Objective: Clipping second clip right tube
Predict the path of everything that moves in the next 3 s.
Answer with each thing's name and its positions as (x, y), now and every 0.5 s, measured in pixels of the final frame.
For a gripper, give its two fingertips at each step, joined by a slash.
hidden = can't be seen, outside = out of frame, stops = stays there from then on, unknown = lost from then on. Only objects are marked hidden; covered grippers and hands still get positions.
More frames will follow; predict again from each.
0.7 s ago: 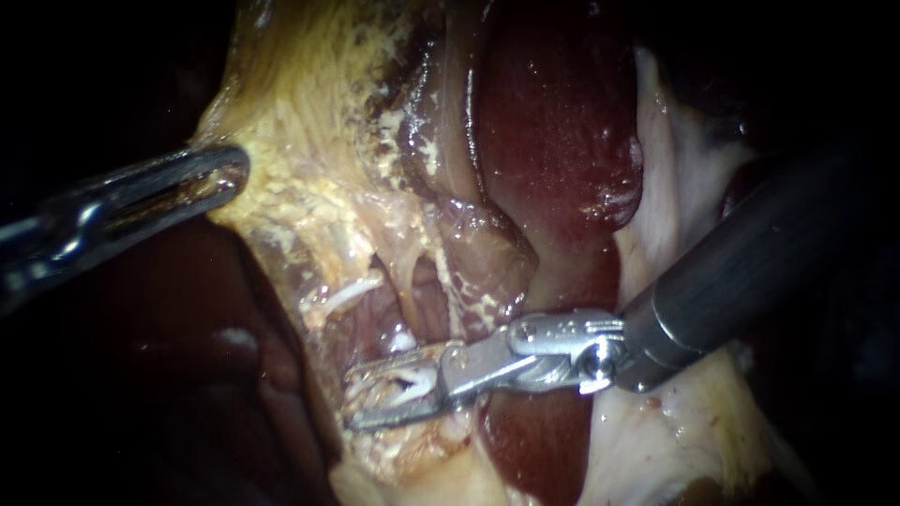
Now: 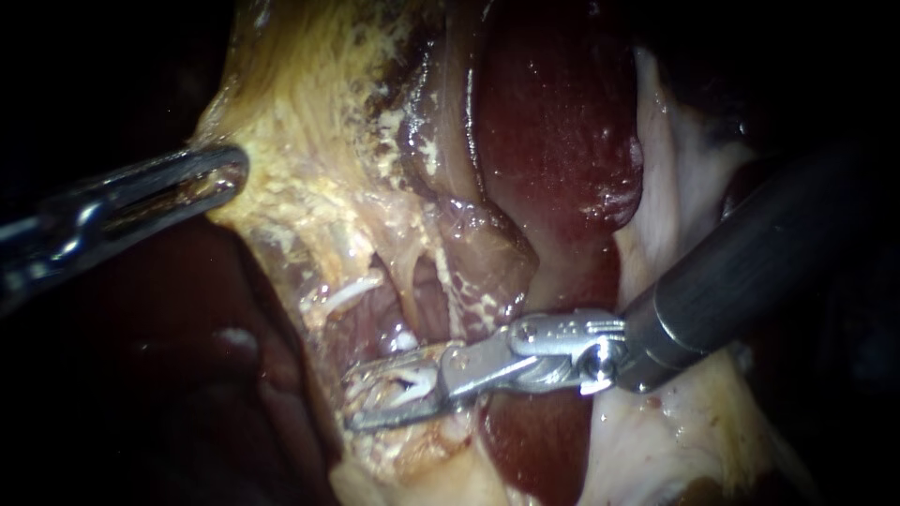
white surgical clip: (395, 388) (429, 363) (473, 340) (497, 326) (467, 329) (438, 347) (422, 361)
right gripper: (349, 377)/(347, 423) (384, 343)/(389, 405) (429, 311)/(436, 386) (453, 295)/(458, 372) (427, 302)/(427, 372) (398, 322)/(402, 387) (379, 337)/(386, 400)

